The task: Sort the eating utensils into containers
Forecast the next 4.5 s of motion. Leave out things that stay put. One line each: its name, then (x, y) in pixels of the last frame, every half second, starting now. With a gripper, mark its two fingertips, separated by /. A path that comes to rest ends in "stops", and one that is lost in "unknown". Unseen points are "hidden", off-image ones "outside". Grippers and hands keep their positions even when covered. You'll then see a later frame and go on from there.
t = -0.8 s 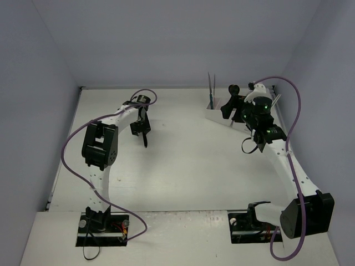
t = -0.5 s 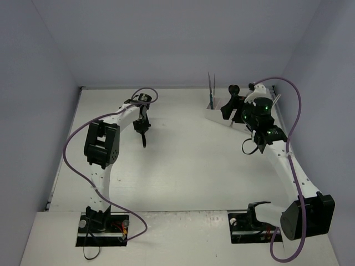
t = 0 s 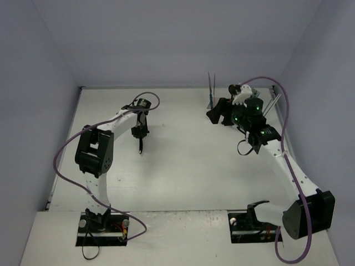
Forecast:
black knife: (141, 137) (158, 120) (169, 125) (173, 126) (190, 106) (214, 88) (214, 92) stops
robot's left gripper: (140, 138)/(143, 138) (156, 126)/(158, 126) (169, 130)/(171, 131) (170, 131)/(172, 132) (143, 123)/(164, 128) (105, 129)/(128, 128) (106, 132)/(128, 130) (108, 133)/(129, 131) (106, 132)/(128, 131) (86, 131)/(111, 127)
robot's right gripper: (207, 113)/(221, 112) (181, 115)/(193, 112) (171, 116)/(180, 114) (173, 114)/(174, 114) (186, 98)/(188, 98) (217, 74)/(218, 74) (213, 88)/(215, 87) (209, 91)/(218, 90) (217, 79)/(236, 78) (248, 96)/(274, 100)

